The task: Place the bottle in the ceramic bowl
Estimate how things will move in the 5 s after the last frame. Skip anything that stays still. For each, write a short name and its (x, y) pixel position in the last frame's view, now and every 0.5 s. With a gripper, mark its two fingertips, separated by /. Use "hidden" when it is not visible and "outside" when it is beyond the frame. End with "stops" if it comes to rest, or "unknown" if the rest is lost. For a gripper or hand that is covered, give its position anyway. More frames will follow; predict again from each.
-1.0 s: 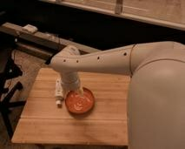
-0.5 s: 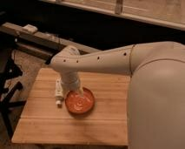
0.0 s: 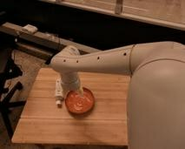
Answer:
robot's right gripper: (65, 98)/(83, 96) (65, 98)/(83, 96) (65, 98)/(83, 96) (64, 96)/(82, 94) (52, 87)/(69, 83) (48, 85)/(64, 80) (50, 87)/(64, 82) (50, 90)/(65, 85) (52, 92)/(66, 88) (55, 93)/(63, 90) (57, 88)/(58, 87)

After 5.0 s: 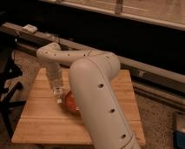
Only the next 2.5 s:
clear plastic bottle with white cap: (58, 90) (64, 94) (72, 98) (75, 98) (78, 98) (79, 98)
robot's right gripper: (57, 88)/(58, 87) (64, 91)/(65, 91) (72, 95)/(73, 94) (70, 96)/(81, 95) (68, 95)/(87, 94) (69, 95)/(88, 93)

